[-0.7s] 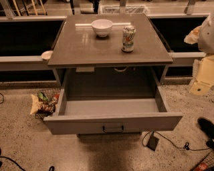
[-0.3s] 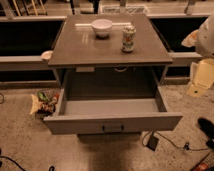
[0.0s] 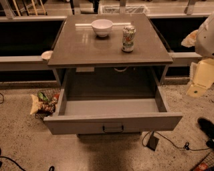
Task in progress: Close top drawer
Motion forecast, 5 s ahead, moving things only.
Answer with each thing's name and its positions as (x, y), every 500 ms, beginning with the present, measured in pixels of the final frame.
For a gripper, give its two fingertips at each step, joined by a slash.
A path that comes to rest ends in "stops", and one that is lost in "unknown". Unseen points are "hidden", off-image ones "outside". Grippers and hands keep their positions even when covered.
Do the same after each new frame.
robot gripper with yellow fingers: (182, 44)/(188, 96) (168, 56)/(177, 108) (156, 74)/(166, 121) (145, 96)/(153, 129) (140, 117)/(141, 125) (137, 130)/(139, 134) (136, 134)/(138, 136) (136, 133)/(138, 135) (136, 132)/(137, 134) (136, 130)/(138, 135) (135, 122)/(142, 144)

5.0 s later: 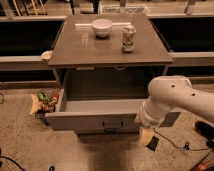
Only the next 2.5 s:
grey top drawer: (112, 98) (112, 93) (112, 92) (112, 91) (111, 89) (111, 83)
robot gripper with yellow fingers: (135, 122)/(142, 144) (135, 113)/(144, 148) (135, 111)/(143, 139) (137, 114)/(140, 124) (138, 110)/(140, 113) (139, 98)/(143, 116)

